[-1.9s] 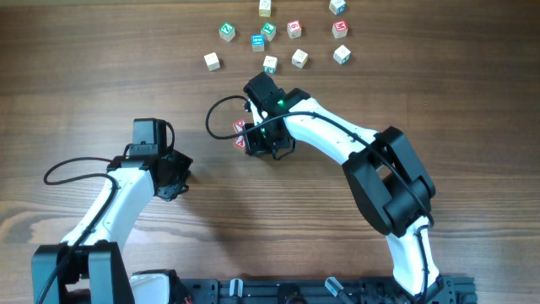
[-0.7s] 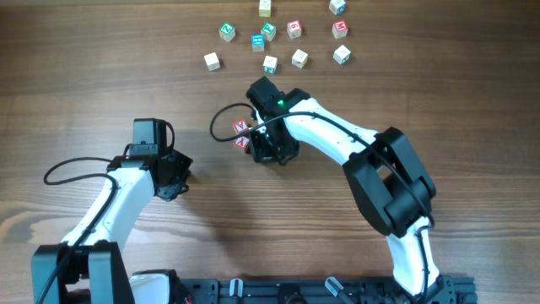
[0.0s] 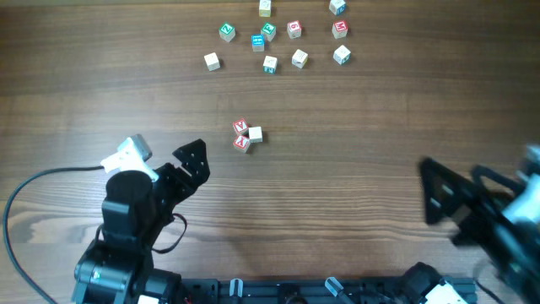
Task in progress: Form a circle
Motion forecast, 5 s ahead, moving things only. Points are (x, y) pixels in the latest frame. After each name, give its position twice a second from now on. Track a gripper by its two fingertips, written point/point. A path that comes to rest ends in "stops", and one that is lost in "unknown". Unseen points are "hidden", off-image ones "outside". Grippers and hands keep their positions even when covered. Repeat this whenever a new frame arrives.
robot's right gripper: (422, 159)/(471, 164) (457, 214)/(504, 217) (484, 225)/(530, 246) (487, 199)/(494, 228) (432, 142)/(434, 153) (420, 145)/(421, 161) (417, 145)/(415, 161) (417, 145)/(415, 161) (404, 149)/(437, 157) stops

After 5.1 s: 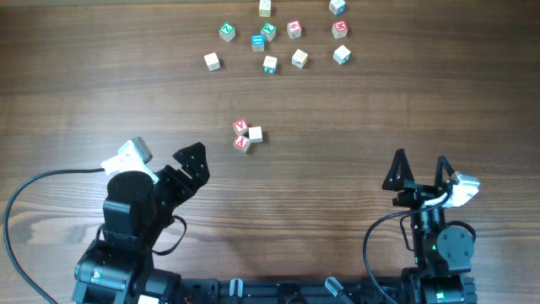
robot's left gripper: (171, 167)/(201, 146) (171, 168)/(201, 146) (170, 167)/(198, 150) (165, 167)/(189, 155) (163, 165)/(200, 160) (171, 164)/(209, 163) stops

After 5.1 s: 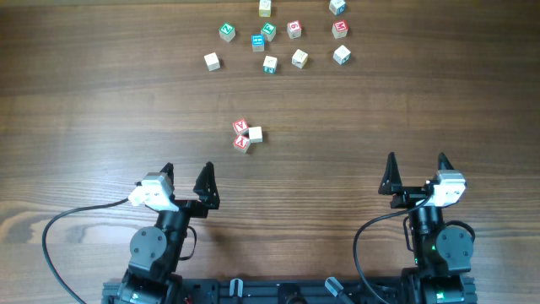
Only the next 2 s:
robot's left gripper: (171, 164)/(209, 164) (148, 165)/(186, 158) (137, 166)/(175, 156) (133, 167)/(170, 155) (133, 167)/(170, 155)

